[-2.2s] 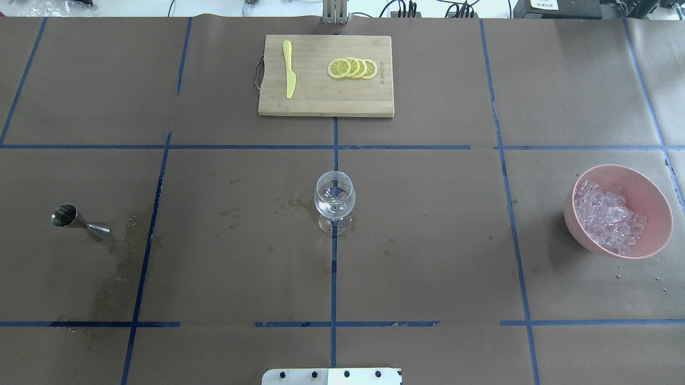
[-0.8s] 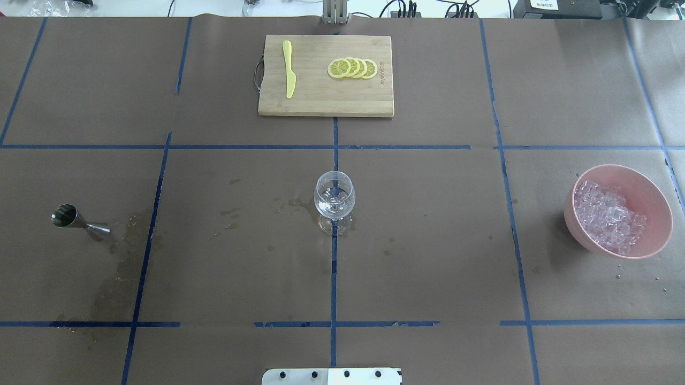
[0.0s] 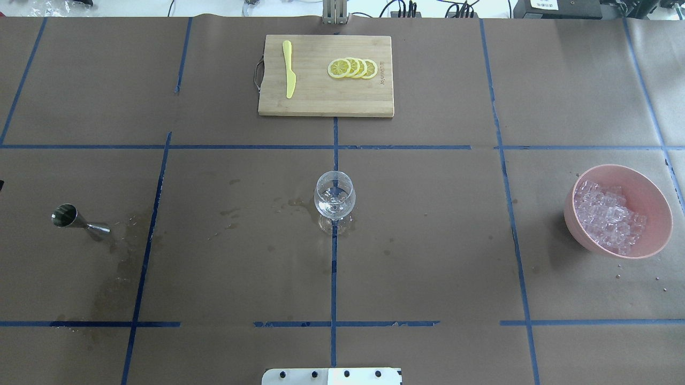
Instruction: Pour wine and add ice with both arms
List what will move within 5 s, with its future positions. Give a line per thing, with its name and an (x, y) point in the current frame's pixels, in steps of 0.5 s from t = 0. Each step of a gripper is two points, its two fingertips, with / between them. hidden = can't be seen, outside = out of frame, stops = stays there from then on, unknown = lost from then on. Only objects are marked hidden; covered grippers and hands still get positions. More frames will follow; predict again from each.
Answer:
robot's left gripper: outside outside/(26, 244) (50, 310)/(97, 308) (68, 316)/(112, 306) (64, 282)/(107, 271) (62, 266)/(105, 256) (60, 260)/(99, 252) (59, 240)/(96, 232) (68, 223)/(104, 215) stops

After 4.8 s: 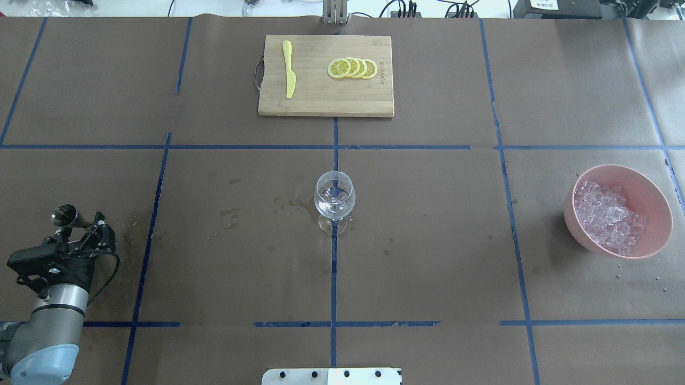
steel jigger: (80, 221) (82, 219) (88, 214) (135, 194) (192, 179) (232, 176) (278, 180) (298, 180) (302, 172) stops
robot's left gripper: (70, 221)/(102, 215) (79, 216)/(93, 214) (91, 209)/(101, 207) (127, 189)/(137, 190) (211, 166)/(222, 169) (242, 161)/(253, 166) (275, 165)/(285, 171) (288, 166)/(296, 173) (294, 157)/(300, 165) stops

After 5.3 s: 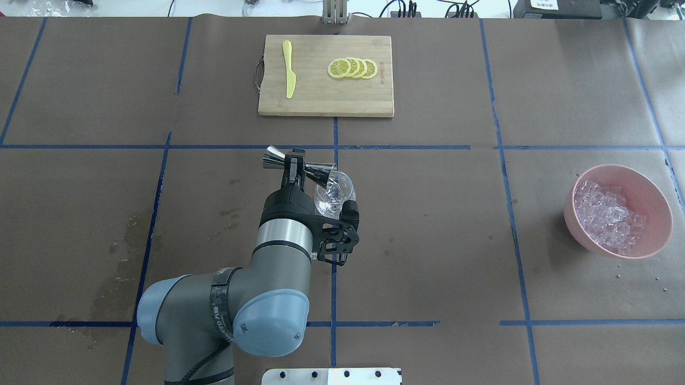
steel jigger: (299, 167) (301, 165) (270, 167) (209, 179) (144, 189) (95, 194) (75, 193) (64, 193) (62, 198) (74, 209) (83, 218)
robot's left gripper: (299, 152)/(299, 161) (300, 150)/(299, 159) (275, 149)/(277, 158) (209, 162)/(214, 170) (137, 172)/(144, 180) (94, 177)/(103, 183) (80, 180)/(90, 185) (70, 185)/(80, 187) (73, 191)/(82, 192) (91, 208)/(100, 210) (100, 214)/(108, 216)

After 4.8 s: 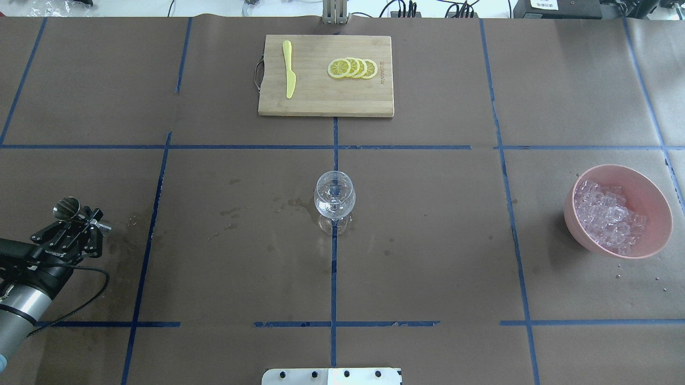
steel jigger: (80, 216) (87, 220) (93, 224) stops
robot's left gripper: (96, 213)/(105, 214) (104, 216)/(112, 218) (105, 217)/(114, 219) (101, 218)/(120, 221) (93, 222)/(124, 232) (71, 241)/(106, 256) (13, 241)/(49, 265) outside outside outside outside
robot's right gripper: outside outside outside outside outside outside outside outside outside (657, 179)/outside (608, 202)/(648, 202)

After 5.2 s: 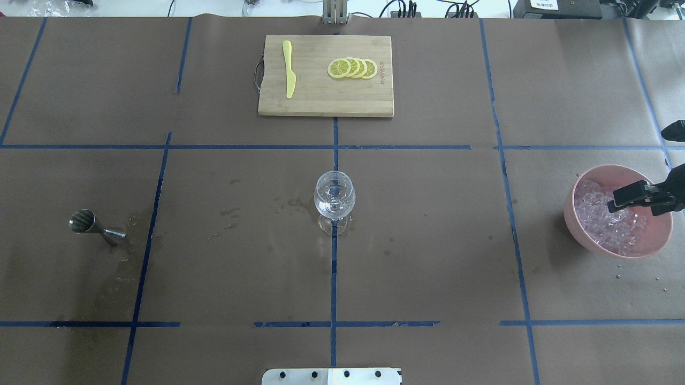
clear ice cube: (613, 217) (613, 217) (613, 217) (613, 217) (613, 217) (606, 194) (494, 192) (398, 194) (362, 193) (325, 191) (333, 200)
robot's right gripper: (606, 208)/(646, 211) (609, 207)/(648, 217) (602, 210)/(636, 220) (597, 210)/(629, 219) (605, 214)/(615, 217) (600, 189)/(610, 192) (505, 175)/(515, 180) (348, 196)/(359, 202) (307, 193)/(318, 200) (318, 186)/(330, 194) (321, 165)/(361, 192)

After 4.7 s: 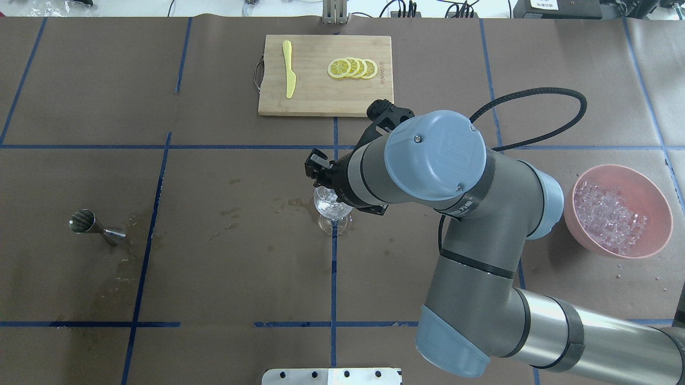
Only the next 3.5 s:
robot's right gripper: (317, 183)/(335, 195) (346, 159)/(387, 187) (476, 147)/(520, 163) (635, 139)/(681, 137) outside outside outside outside

